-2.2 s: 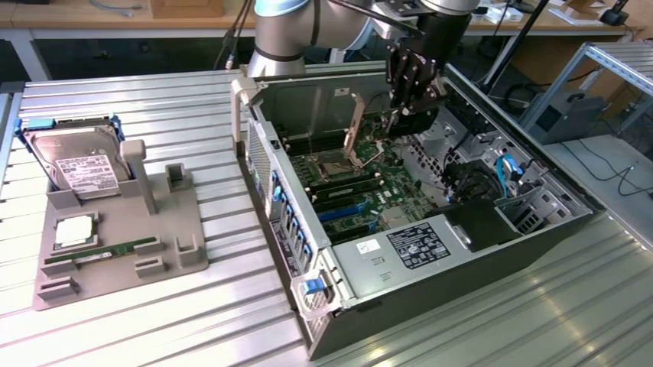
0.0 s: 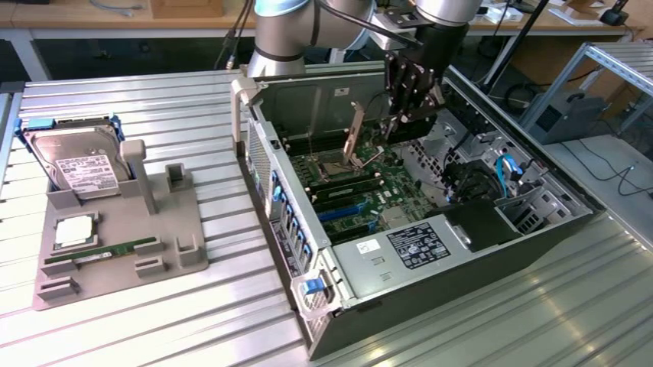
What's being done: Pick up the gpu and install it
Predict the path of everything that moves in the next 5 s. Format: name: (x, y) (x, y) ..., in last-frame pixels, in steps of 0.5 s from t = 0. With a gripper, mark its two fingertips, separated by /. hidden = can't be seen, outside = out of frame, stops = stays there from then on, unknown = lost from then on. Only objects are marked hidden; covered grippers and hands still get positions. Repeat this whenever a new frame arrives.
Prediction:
black graphics card with metal bracket: (391, 131) (390, 133) (390, 134) (390, 136) (390, 137) (389, 139) (389, 140) (388, 142) stops
gripper: (392, 121)/(397, 128) (391, 123)/(397, 130) (391, 124)/(397, 131) (391, 125)/(396, 132) (391, 127)/(396, 133) (390, 128)/(396, 135) (390, 129)/(395, 136) (390, 131)/(395, 138) stops

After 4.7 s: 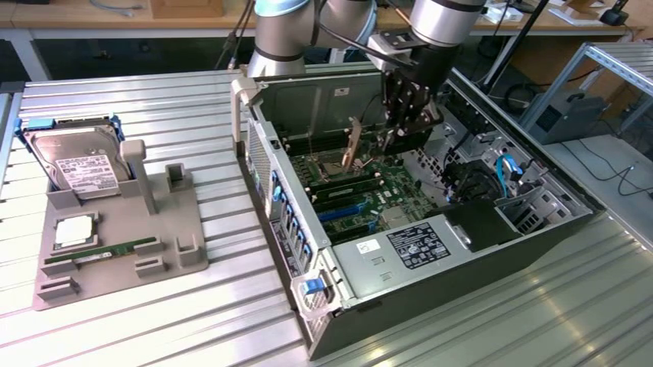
black graphics card with metal bracket: (387, 145) (387, 146) (386, 148) (386, 149) (383, 150) (380, 151) (377, 153) (374, 154) (372, 155) stops
gripper: (389, 134)/(394, 141) (388, 135)/(393, 142) (388, 136)/(393, 143) (388, 138)/(393, 145) (385, 139)/(390, 146) (382, 140)/(387, 147) (378, 141)/(383, 149) (376, 143)/(381, 150) (373, 144)/(378, 151) stops

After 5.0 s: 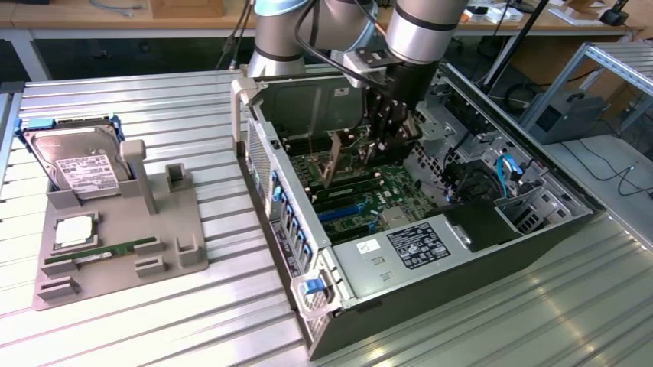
black graphics card with metal bracket: (369, 158) (371, 161) (372, 164) (374, 168) (377, 171) (379, 175) (381, 178) (382, 182) (383, 184) stops
gripper: (371, 147)/(376, 154) (372, 150)/(377, 157) (374, 154)/(379, 161) (376, 157)/(382, 165) (379, 161)/(384, 169) (381, 164)/(386, 172) (383, 167)/(388, 175) (384, 169)/(389, 177) stops

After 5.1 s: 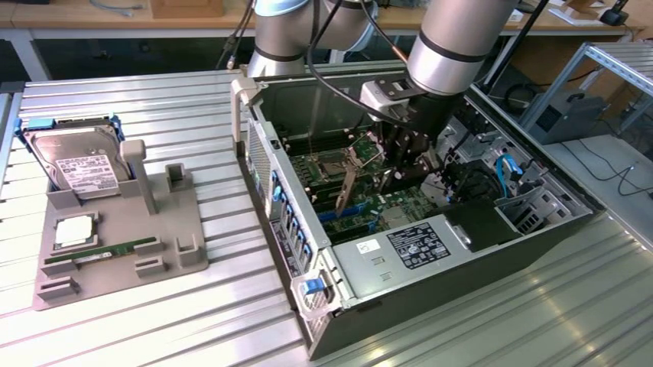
black graphics card with metal bracket: (384, 188) (383, 188) (381, 189) (377, 190) (374, 191) (366, 192) (360, 193) (356, 193) (350, 194) (345, 195) (342, 198)
gripper: (385, 174)/(391, 182) (384, 174)/(390, 182) (383, 175)/(388, 183) (379, 176)/(385, 184) (379, 177)/(384, 185) (368, 180)/(373, 188) (363, 182)/(367, 191) (360, 183)/(364, 192) (352, 182)/(356, 190) (347, 183)/(351, 192) (340, 186)/(344, 194)

